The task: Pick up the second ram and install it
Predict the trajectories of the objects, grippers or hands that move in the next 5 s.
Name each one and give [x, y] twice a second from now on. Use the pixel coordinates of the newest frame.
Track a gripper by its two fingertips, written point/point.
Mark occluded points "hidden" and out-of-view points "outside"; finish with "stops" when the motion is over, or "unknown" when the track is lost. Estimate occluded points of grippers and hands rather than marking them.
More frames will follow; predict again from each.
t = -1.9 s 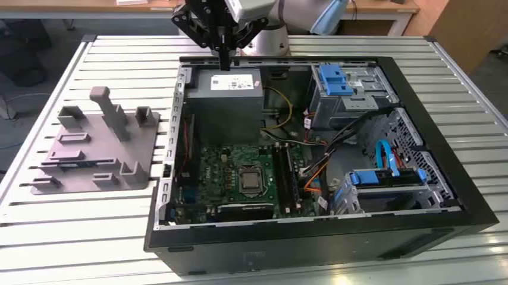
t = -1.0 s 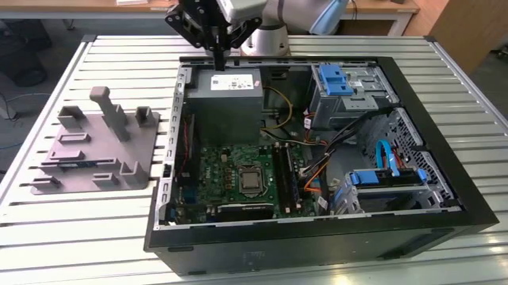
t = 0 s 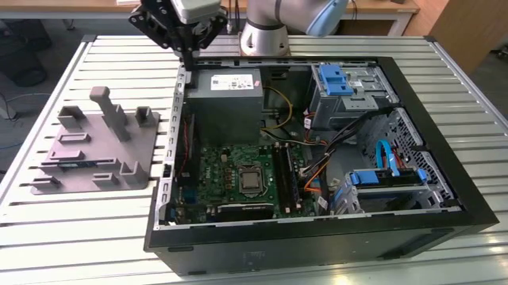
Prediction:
gripper: [194, 73]/[194, 73] [182, 74]/[182, 74] [172, 74]/[171, 74] [164, 75]/[163, 75] [155, 75]/[155, 75] [147, 76]/[147, 76] [140, 76]/[139, 76] [130, 77]/[130, 77] [120, 78]/[120, 78] [113, 79]/[113, 79] [108, 80]/[107, 80]

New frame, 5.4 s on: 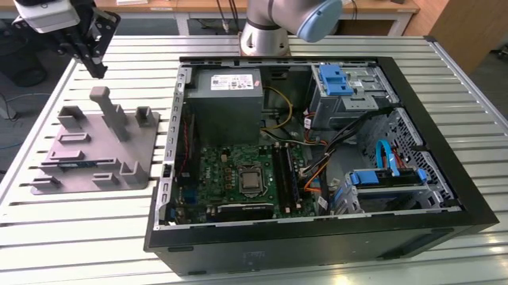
gripper: [103, 80]/[103, 80] [98, 81]/[97, 81] [90, 82]/[90, 82] [85, 85]/[85, 85] [81, 89]/[81, 89] [76, 93]/[76, 93] [73, 95]/[73, 95] [69, 96]/[69, 96] [67, 97]/[67, 97] [65, 99]/[65, 99] [61, 101]/[61, 101]

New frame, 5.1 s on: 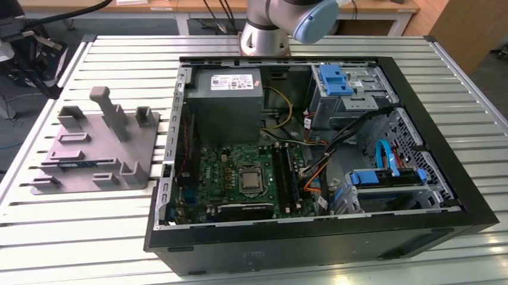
gripper: [60, 101]/[60, 101] [56, 103]/[56, 103] [53, 104]/[53, 104] [50, 106]/[49, 106] [47, 107]/[47, 107] [44, 109]/[44, 109] [42, 112]/[42, 112] [42, 115]/[42, 115] [44, 119]/[44, 119] [46, 122]/[46, 122] [48, 126]/[48, 126]

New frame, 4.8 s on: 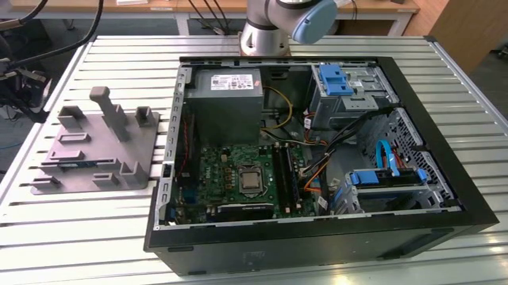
gripper: [47, 124]/[47, 124] [50, 128]/[50, 128] [51, 134]/[51, 134] [53, 141]/[53, 141] [63, 143]/[63, 143] [73, 146]/[72, 146] [77, 149]/[77, 149] [74, 151]/[74, 151] [74, 153]/[74, 153] [77, 156]/[77, 156] [78, 157]/[78, 157]

